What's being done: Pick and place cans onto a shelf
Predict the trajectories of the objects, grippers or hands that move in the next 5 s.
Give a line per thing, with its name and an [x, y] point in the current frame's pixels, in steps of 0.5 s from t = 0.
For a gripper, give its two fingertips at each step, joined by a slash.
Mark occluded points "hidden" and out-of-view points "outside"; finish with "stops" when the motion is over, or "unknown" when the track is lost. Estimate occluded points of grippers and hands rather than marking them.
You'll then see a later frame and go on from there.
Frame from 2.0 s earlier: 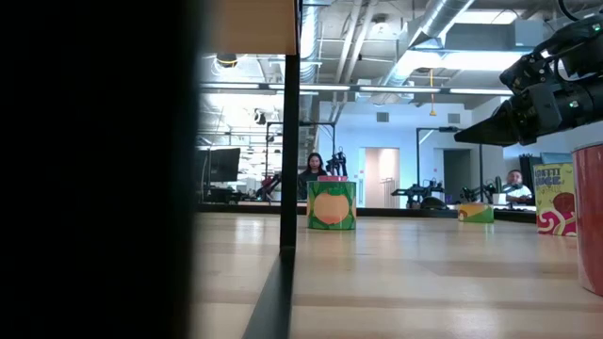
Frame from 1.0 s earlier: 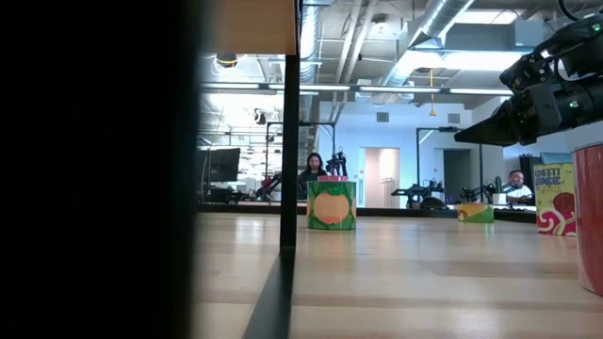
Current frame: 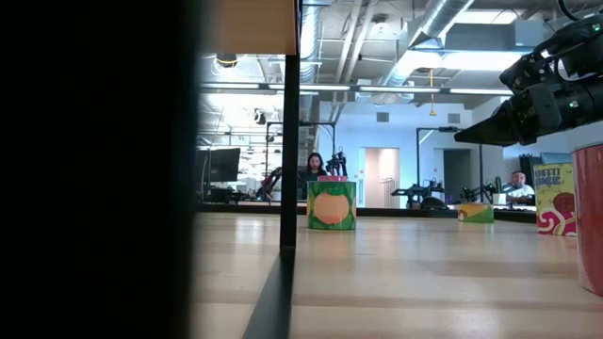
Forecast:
yellow and pink food box: [559, 199] [559, 199] [559, 199] [559, 199] [559, 199] [559, 199] [559, 199] [559, 199] [559, 199] [559, 199] [516, 186]
right gripper: [455, 138]/[455, 137] [455, 138]/[455, 136] [455, 138]/[455, 136] [452, 129]/[452, 127] [445, 106]/[445, 105] [412, 130]/[412, 128] [359, 150]/[358, 145] [361, 172]/[360, 169] [494, 139]/[490, 137] [548, 169]/[560, 163] [504, 155]/[507, 151]

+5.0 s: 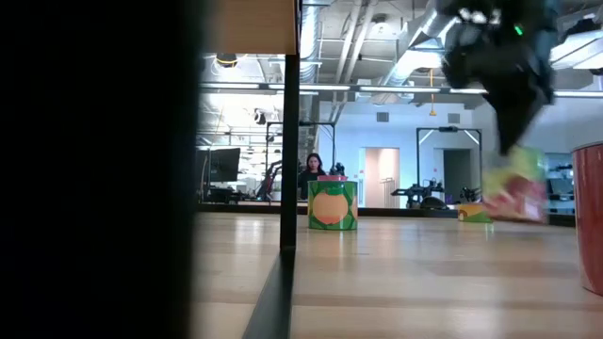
right gripper: [504, 155]/[507, 151] outside outside outside outside outside outside outside [335, 40]/[335, 38] [365, 105]/[365, 101] [376, 113]/[376, 109]

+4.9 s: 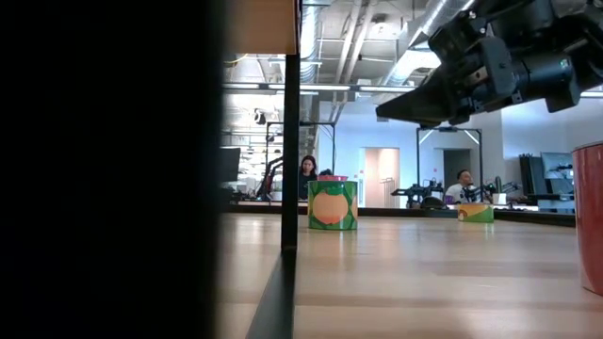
right gripper: [377, 113]/[377, 109] [375, 111]/[375, 107] [373, 106]/[373, 103] [372, 98]/[372, 95] [373, 90]/[373, 87] [375, 85]/[375, 82] [374, 84]/[374, 80] [374, 84]/[374, 80] [374, 83]/[374, 79] [375, 83]/[375, 80] [370, 102]/[370, 98]

